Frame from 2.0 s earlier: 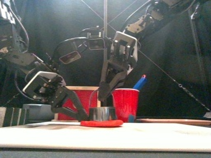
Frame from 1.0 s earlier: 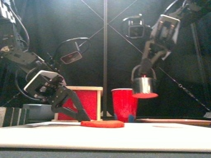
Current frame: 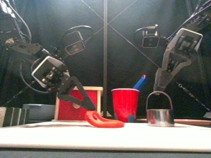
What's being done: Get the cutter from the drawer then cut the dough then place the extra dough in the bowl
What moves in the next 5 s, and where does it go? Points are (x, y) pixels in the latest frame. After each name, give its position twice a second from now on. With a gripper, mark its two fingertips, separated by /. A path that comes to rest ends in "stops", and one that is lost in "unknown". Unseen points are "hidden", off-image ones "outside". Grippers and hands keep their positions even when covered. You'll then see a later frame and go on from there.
red dough ring: (103, 120) (103, 115) (99, 120) (95, 123) (95, 123) (95, 123) (95, 123) (99, 117) (104, 89) (89, 71) (62, 72)
robot's left gripper: (88, 101)/(86, 100) (89, 94)/(87, 91) (90, 88)/(89, 83) (95, 104)/(93, 104) (95, 108)/(93, 109) (94, 113)/(90, 114) (93, 116)/(89, 117) (93, 113)/(90, 113) (101, 76)/(101, 75) (92, 54)/(92, 52) (63, 61)/(64, 59)
robot's right gripper: (162, 77)/(156, 88) (160, 76)/(154, 87) (155, 79)/(150, 90) (152, 77)/(147, 88) (152, 76)/(147, 88) (152, 76)/(147, 88) (152, 76)/(147, 88) (152, 76)/(147, 88) (151, 76)/(147, 88) (150, 78)/(146, 89) (151, 80)/(147, 90)

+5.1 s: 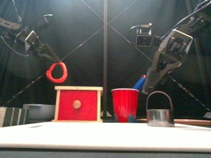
red dough ring: (57, 73) (45, 88) (45, 97) (46, 96) (45, 97) (45, 97) (46, 98) (46, 98) (47, 96) (48, 94) (49, 95)
robot's left gripper: (59, 61)/(60, 60) (49, 75)/(49, 73) (48, 82)/(48, 81) (46, 84)/(50, 80) (42, 88)/(50, 80) (40, 90)/(49, 82) (43, 88)/(51, 80) (41, 89)/(49, 82) (41, 89)/(49, 81) (47, 83)/(53, 74) (45, 85)/(53, 77)
robot's right gripper: (149, 78)/(145, 89) (127, 56)/(124, 67) (121, 48)/(119, 60) (122, 50)/(120, 61) (122, 50)/(120, 61) (122, 51)/(120, 62) (121, 53)/(120, 64) (121, 54)/(120, 65) stops

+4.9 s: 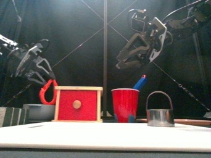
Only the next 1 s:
red dough ring: (49, 93) (45, 107) hidden
robot's left gripper: (47, 84)/(53, 76) (42, 88)/(51, 79) (47, 84)/(52, 76)

